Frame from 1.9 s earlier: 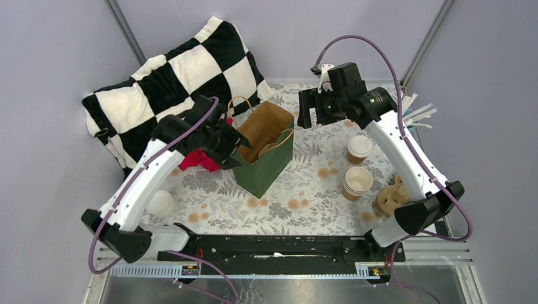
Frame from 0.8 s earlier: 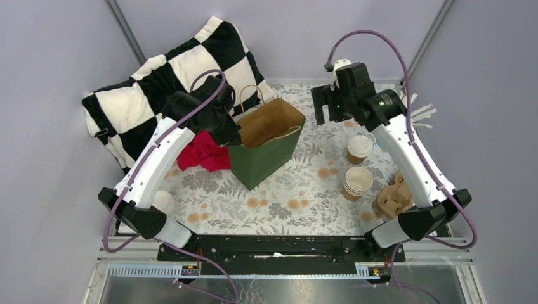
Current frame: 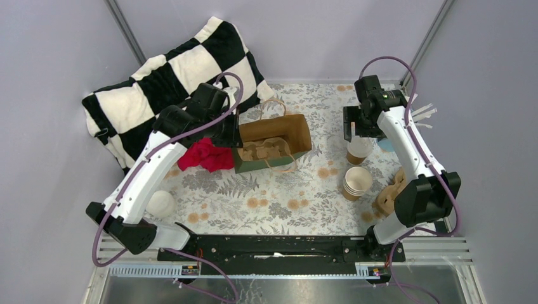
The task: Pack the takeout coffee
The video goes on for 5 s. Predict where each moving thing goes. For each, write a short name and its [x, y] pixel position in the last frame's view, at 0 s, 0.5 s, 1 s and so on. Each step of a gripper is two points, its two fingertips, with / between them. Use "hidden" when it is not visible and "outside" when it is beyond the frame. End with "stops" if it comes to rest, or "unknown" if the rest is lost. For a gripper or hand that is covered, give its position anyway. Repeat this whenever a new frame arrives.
green paper bag: [272, 144] [257, 153] [258, 149] [268, 153] stops
brown cardboard cup carrier: [264, 152] [255, 144] [247, 143] [255, 143] stops
robot's left gripper: [242, 145]/[242, 145] [236, 133]/[236, 133] [252, 135]/[252, 135] stops

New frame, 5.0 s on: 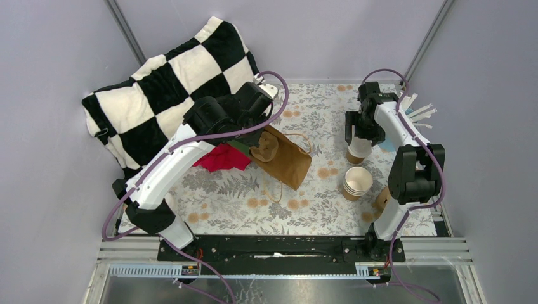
green paper bag: [271, 154] [272, 153] [273, 152] [273, 154] [298, 163] [295, 173] [295, 167] [289, 165] [283, 154] [284, 148] [285, 148]
brown cardboard cup carrier: [257, 144] [257, 144] [258, 144] [259, 145] [291, 151] [292, 163] [292, 158] [286, 158] [277, 148] stops
brown coffee cup with white lid: [359, 149] [359, 149] [359, 148] [359, 145] [354, 136] [343, 125] [317, 113] [297, 126] [286, 152] [287, 158] [293, 156]
robot's left gripper: [255, 137]/[255, 137] [255, 138]/[255, 138] [254, 138]/[254, 138] [256, 138]/[256, 138] [270, 143]/[270, 143] [269, 152]/[269, 152] [267, 148]/[267, 148] [259, 146]/[259, 146] [255, 135]/[255, 135] [255, 136]/[255, 136] [258, 140]/[258, 140]
robot's right gripper: [350, 144]/[371, 145] [349, 144]/[371, 145] [350, 144]/[370, 145] [351, 138]/[372, 140] [349, 128]/[370, 130] [342, 121]/[361, 122] [320, 115]/[337, 106] [306, 128]/[317, 115] [298, 152]/[306, 138] [295, 160]/[307, 145] [295, 161]/[308, 142]

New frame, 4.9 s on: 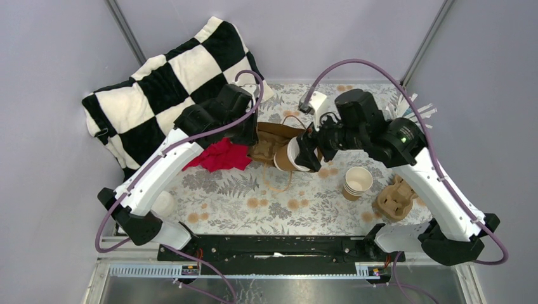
green paper bag: [285, 147] [284, 153] [284, 158] [282, 161] [278, 162] [275, 163] [275, 164] [273, 164] [274, 163] [278, 162] [280, 162]
brown cardboard cup carrier: [275, 150] [276, 157] [276, 163] [275, 164] [273, 163] [271, 161] [270, 160] [269, 160] [270, 159] [274, 159] [275, 161]
robot's left gripper: [257, 141]/[257, 141] [256, 148]/[256, 148] [252, 159]/[252, 159] [251, 162]/[251, 162] [247, 163]/[247, 163] [246, 164]/[246, 164] [246, 165]/[246, 165] [243, 167]/[243, 167] [243, 163]/[243, 163] [250, 160]/[250, 160] [249, 164]/[249, 164]
robot's right gripper: [296, 160]/[309, 142] [292, 162]/[302, 140] [291, 171]/[295, 147] [288, 182]/[289, 158] [286, 171]/[287, 147] [286, 180]/[282, 159] [287, 171]/[284, 149] [287, 171]/[284, 149] [290, 174]/[293, 150] stops

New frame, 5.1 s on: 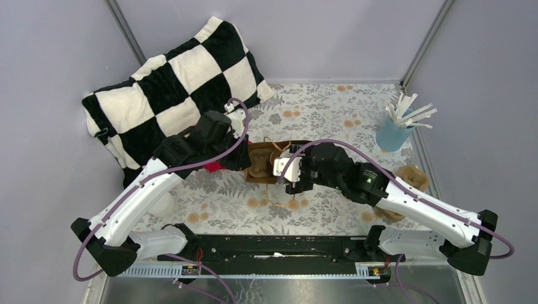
green paper bag: [280, 162] [280, 162] [280, 155] [280, 157] [280, 160] [280, 167] [278, 170] [279, 184] [279, 184] [277, 182] [275, 181]
robot's left gripper: [247, 162]/[251, 164] [243, 128]/[267, 140] [258, 127]/[275, 139] [267, 124]/[276, 130] [271, 127]/[272, 127] [276, 138]/[276, 138] [277, 145]/[277, 145] [277, 154]/[277, 154] [273, 154]/[273, 154] [272, 151]/[272, 151] [269, 157]/[269, 157]
robot's right gripper: [291, 174]/[293, 150] [288, 168]/[291, 144] [287, 169]/[290, 145] [288, 169]/[291, 145] [294, 173]/[293, 149] [295, 176]/[290, 153] [292, 182]/[284, 160] [292, 186]/[283, 164] [288, 190]/[279, 169] [275, 196]/[265, 175] [284, 191]/[275, 170]

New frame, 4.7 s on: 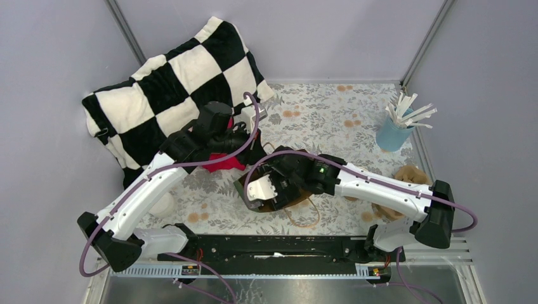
robot's left gripper: [269, 159]/[269, 159] [253, 135]/[271, 144] [220, 163]/[244, 154] [227, 180]/[240, 173] [236, 174]/[247, 169] [246, 170]/[246, 170] [244, 173]/[244, 173] [247, 174]/[247, 174] stops
robot's right gripper: [281, 190]/[272, 169] [280, 190]/[273, 169] [273, 184]/[270, 162] [270, 183]/[269, 160] [271, 182]/[269, 159] [274, 181]/[273, 159] [284, 180]/[280, 158] [286, 176]/[281, 155] [291, 177]/[288, 156] stops

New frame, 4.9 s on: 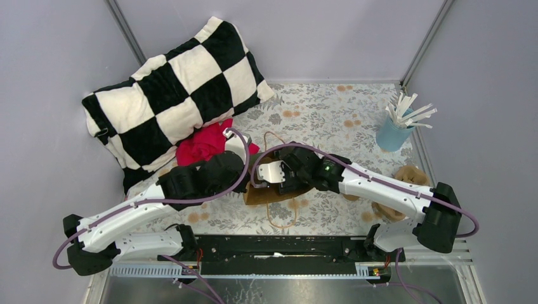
robot's left gripper: [249, 176]/[249, 176] [248, 176]/[248, 176] [248, 176]/[248, 176] [248, 176]/[248, 176] [249, 174]/[249, 174] [254, 170]/[254, 170] [259, 179]/[259, 179] [237, 169]/[249, 171] [225, 152]/[245, 155] [220, 146]/[241, 148] [220, 148]/[242, 151]
robot's right gripper: [294, 175]/[291, 154] [293, 175]/[290, 155] [296, 176]/[293, 155] [293, 172]/[292, 151] [288, 170]/[288, 149] [291, 173]/[290, 152] [299, 187]/[298, 166] [290, 188]/[289, 167] [285, 189]/[285, 169] [282, 190]/[282, 166] [287, 193]/[288, 169]

